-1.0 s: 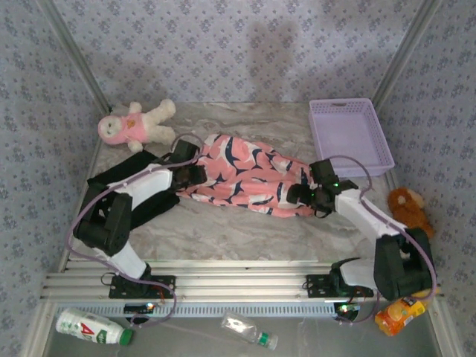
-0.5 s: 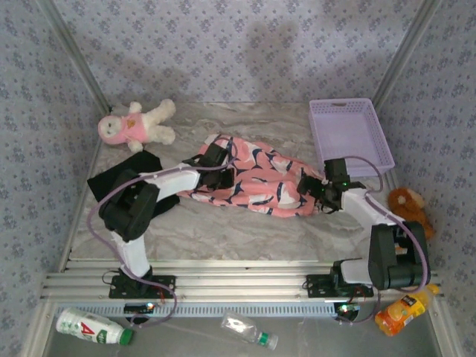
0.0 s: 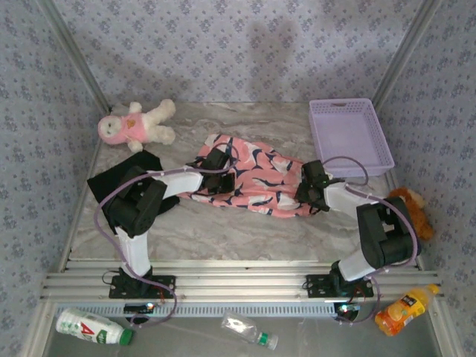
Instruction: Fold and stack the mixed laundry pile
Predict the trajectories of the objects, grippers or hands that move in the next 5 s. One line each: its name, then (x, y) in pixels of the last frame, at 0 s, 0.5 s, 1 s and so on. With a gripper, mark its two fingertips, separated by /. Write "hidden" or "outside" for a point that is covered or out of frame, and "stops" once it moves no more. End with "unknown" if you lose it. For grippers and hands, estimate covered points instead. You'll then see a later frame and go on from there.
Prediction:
pink shark-print shorts: (248, 179) (250, 178) (253, 178) (253, 177) (241, 179) (230, 183) (228, 182) (228, 181) (229, 181) (234, 181) (204, 172)
robot's left gripper: (231, 188)/(231, 188) (230, 189)/(230, 188) (262, 194)/(263, 194) (245, 179)/(245, 179) (212, 200)/(213, 200) (198, 202)/(199, 202) (182, 194)/(202, 187) (194, 187)/(213, 180) (196, 186)/(208, 182) (215, 181)/(217, 181) (184, 167)/(185, 166)
robot's right gripper: (301, 195)/(319, 202) (300, 179)/(301, 180) (316, 172)/(317, 172) (292, 152)/(293, 152) (263, 155)/(264, 155) (209, 164)/(223, 165) (245, 156)/(262, 159) (247, 169)/(264, 171) (244, 174)/(253, 175) (244, 176)/(250, 176) (222, 164)/(223, 164)

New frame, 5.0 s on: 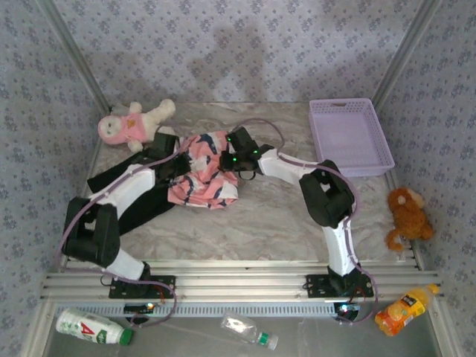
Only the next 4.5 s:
pink shark-print shorts: (204, 172) (179, 179) (155, 186) (140, 191) (139, 191) stops
white and pink plush toy: (137, 126) (133, 127) (128, 127) stops
robot's left gripper: (184, 167)/(186, 166) (140, 176)/(142, 175) (111, 194)/(113, 193) (97, 205)/(114, 183) (123, 177)/(127, 172) (131, 180)/(142, 169) (124, 167)/(144, 151) (130, 171)/(154, 162) (133, 177)/(158, 173) (136, 173)/(161, 170)
robot's right gripper: (222, 164)/(223, 164) (174, 159)/(174, 159) (147, 164)/(151, 164) (156, 163)/(169, 164) (197, 144)/(211, 144) (239, 147)/(256, 147) (312, 148)/(331, 154) (327, 166)/(347, 170) (319, 170)/(344, 172) (320, 168)/(345, 171)

